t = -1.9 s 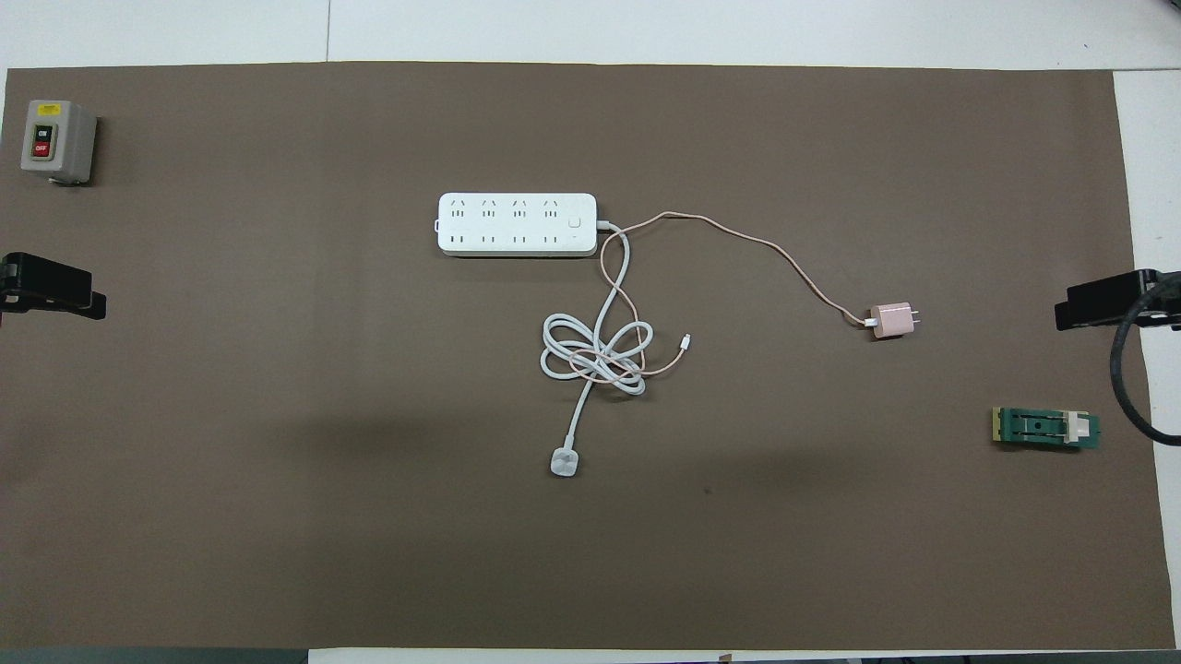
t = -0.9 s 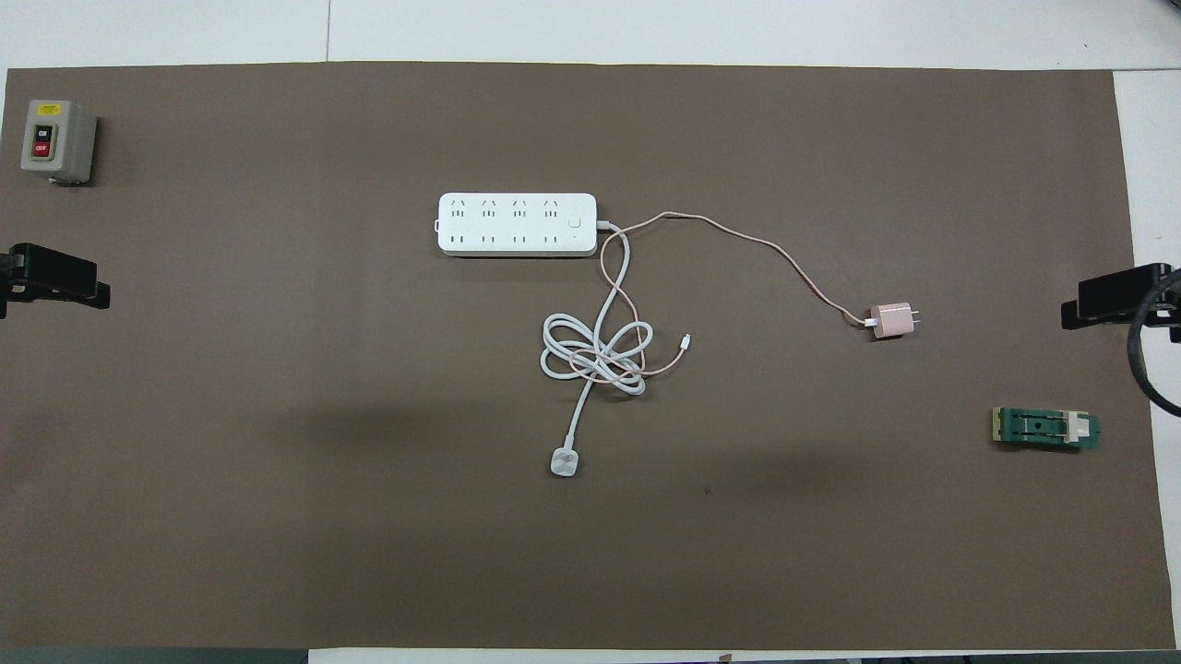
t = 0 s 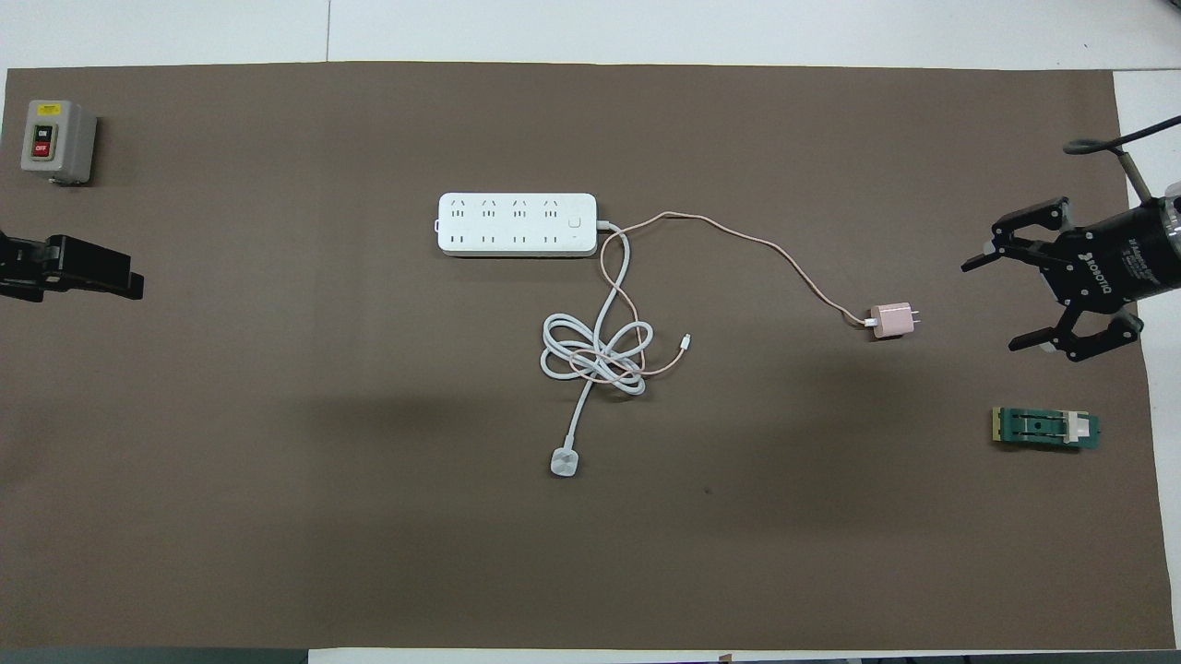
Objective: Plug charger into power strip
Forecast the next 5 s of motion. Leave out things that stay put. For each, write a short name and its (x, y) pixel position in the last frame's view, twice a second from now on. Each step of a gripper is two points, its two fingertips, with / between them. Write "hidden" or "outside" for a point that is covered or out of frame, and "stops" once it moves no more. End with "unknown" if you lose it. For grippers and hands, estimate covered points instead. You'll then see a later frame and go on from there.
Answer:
pink charger: (893, 321) (893, 321) (893, 321) (893, 321) (893, 321) (888, 313) (859, 281) (774, 241) (666, 242) (594, 245) (570, 248)
robot's left gripper: (134, 287)/(40, 291) (245, 267)/(174, 282) (365, 177)/(339, 215) (464, 132)/(463, 172) (486, 214)/(495, 239) (482, 312)/(494, 326) (481, 264)/(495, 284) (527, 226)/(532, 248) (550, 222)/(549, 244) (549, 223)/(547, 245) (553, 232)/(552, 252)
robot's right gripper: (1009, 339)/(965, 268) (953, 338)/(925, 269) (922, 334)/(903, 270) (904, 344)/(888, 282) (894, 345)/(881, 295) (888, 335)/(881, 304) (860, 299)/(852, 267) (777, 258)/(769, 223) (665, 264)/(656, 227) (576, 268)/(572, 230) (574, 268)/(571, 230)

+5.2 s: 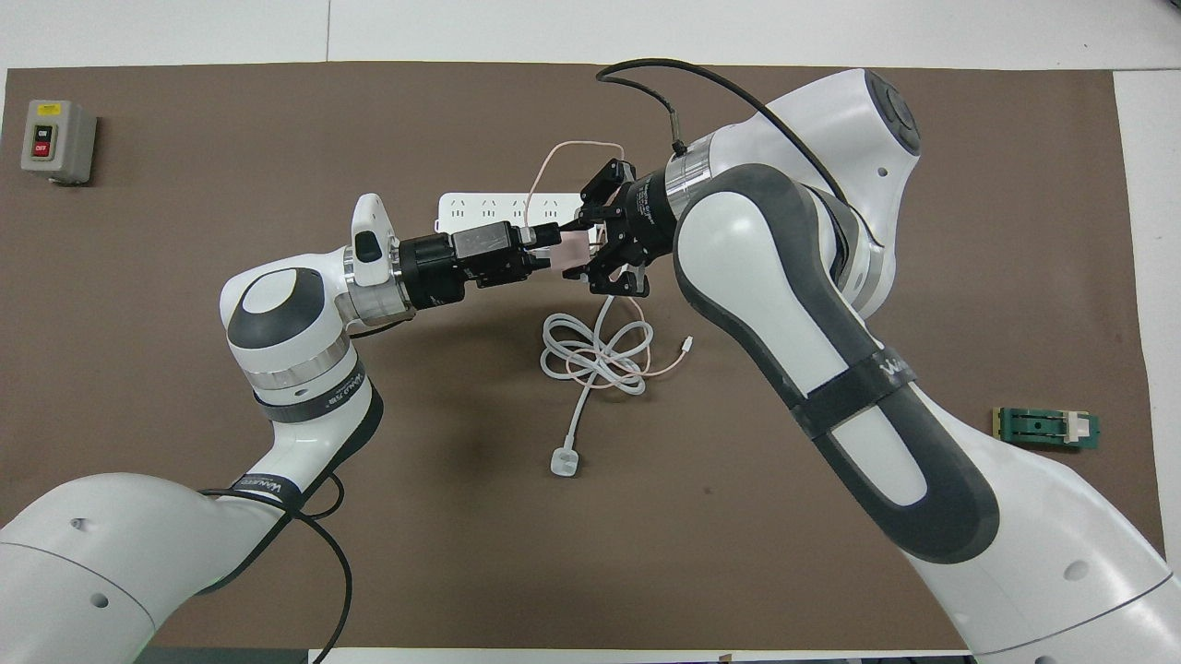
pink charger: (568, 249) (567, 251) (567, 251) (567, 250) (567, 248) (558, 236) (491, 207) (409, 191) (297, 253) (226, 289) (170, 299)
robot's left gripper: (556, 229)/(559, 250) (555, 228)/(560, 248) (557, 228)/(562, 248) (561, 227)/(565, 243) (567, 232)/(568, 238) (562, 223)/(563, 229) (496, 191)/(495, 196) (414, 170)/(408, 179) (312, 231)/(296, 240) (241, 279)/(218, 290) (169, 276)/(142, 289)
robot's right gripper: (570, 271)/(566, 233) (569, 272)/(565, 233) (569, 272)/(565, 233) (569, 272)/(565, 233) (568, 269)/(565, 231) (576, 284)/(571, 210) (622, 255)/(621, 179) (771, 201)/(770, 117) (868, 222)/(835, 140) (965, 228)/(892, 177) (1108, 231)/(1011, 229)

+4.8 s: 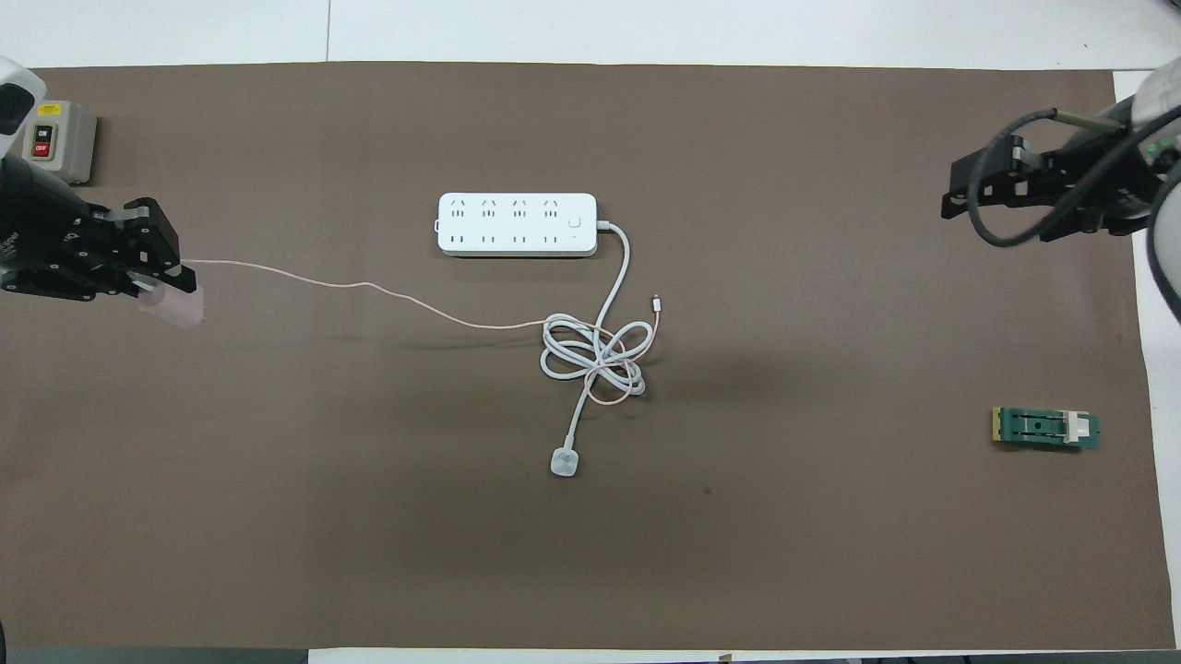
pink charger: (172, 303) (166, 294) (179, 271) (272, 213) (362, 190) (423, 214) (453, 237) stops
robot's left gripper: (186, 282)/(159, 293) (170, 272)/(147, 293) (174, 256)/(158, 282) (255, 190)/(253, 218) (347, 183)/(351, 207) (414, 206)/(415, 228) (441, 227)/(441, 248) (435, 223)/(435, 243) stops
robot's right gripper: (1045, 228)/(953, 208) (1162, 271)/(1060, 277) (1162, 297)/(1054, 309) (1158, 300)/(1051, 312) (1155, 300)/(1048, 312) stops

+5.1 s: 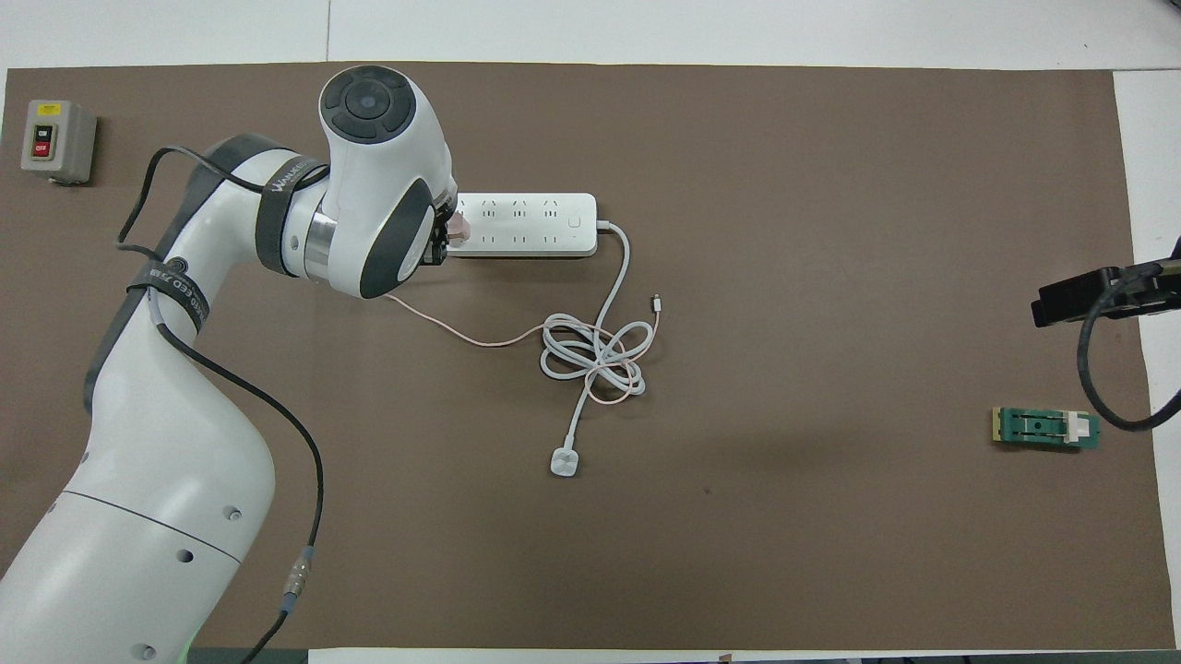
robot's left gripper: (441, 218)/(441, 238) (441, 220)/(441, 241) (442, 224)/(441, 244) (443, 225)/(442, 245) (444, 226)/(443, 246) (444, 226)/(443, 245) (414, 181)/(413, 239) (330, 144)/(312, 224) (207, 164)/(140, 234) (76, 218)/outside (89, 318)/outside

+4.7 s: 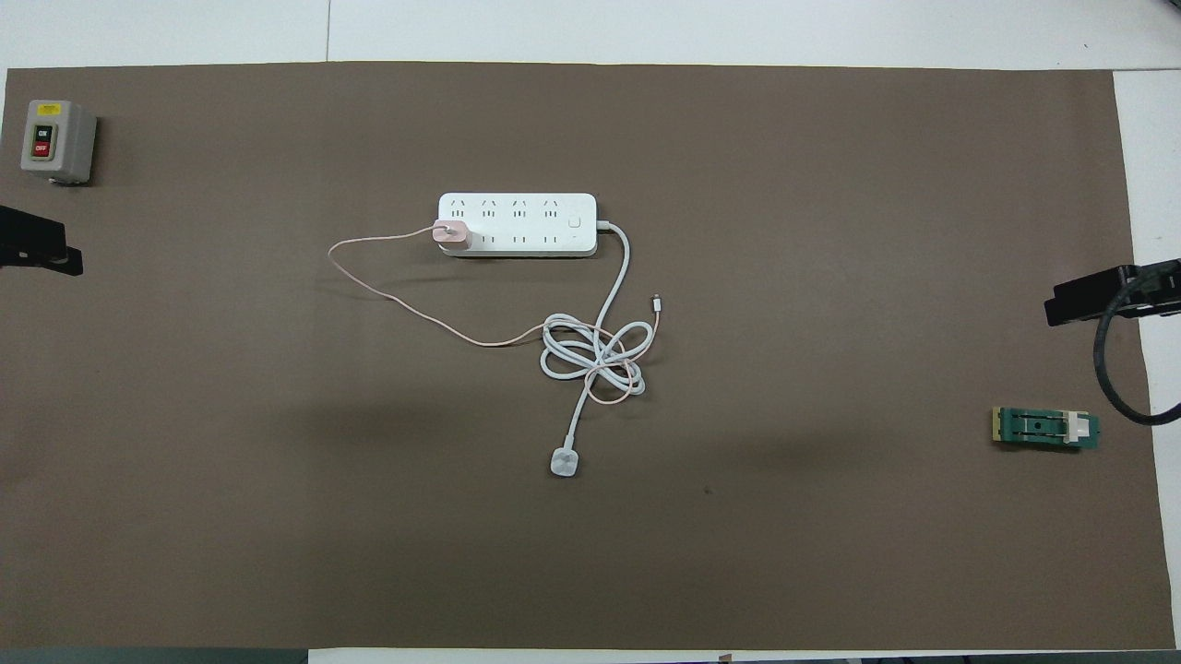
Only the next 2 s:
robot's left gripper: (68, 262)/outside (86, 341)/outside (71, 343)/outside (99, 339)/outside (107, 326)/(8, 344)

